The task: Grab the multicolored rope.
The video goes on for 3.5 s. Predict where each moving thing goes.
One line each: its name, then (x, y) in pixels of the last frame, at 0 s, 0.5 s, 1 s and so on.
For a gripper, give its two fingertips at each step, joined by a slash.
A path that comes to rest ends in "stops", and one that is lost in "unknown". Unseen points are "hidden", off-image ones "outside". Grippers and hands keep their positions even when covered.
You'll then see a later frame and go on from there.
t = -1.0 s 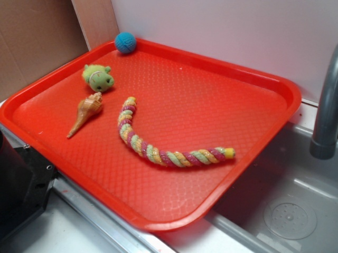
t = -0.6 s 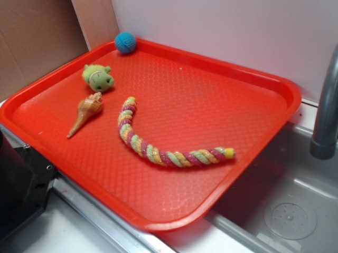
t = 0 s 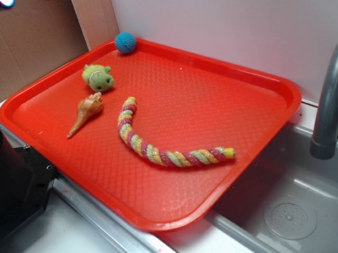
multicolored twisted rope: (153, 150) (153, 150) (154, 150) (157, 151) (160, 152) (134, 143) (91, 91) (62, 52)
robot's right gripper: (11, 8)/outside (52, 61)/(102, 40) (93, 115)/(137, 96) (110, 144)/(151, 129) (125, 144)/(152, 133) (117, 130)/(135, 127) (94, 61)/(111, 61) (73, 7)/(88, 7)

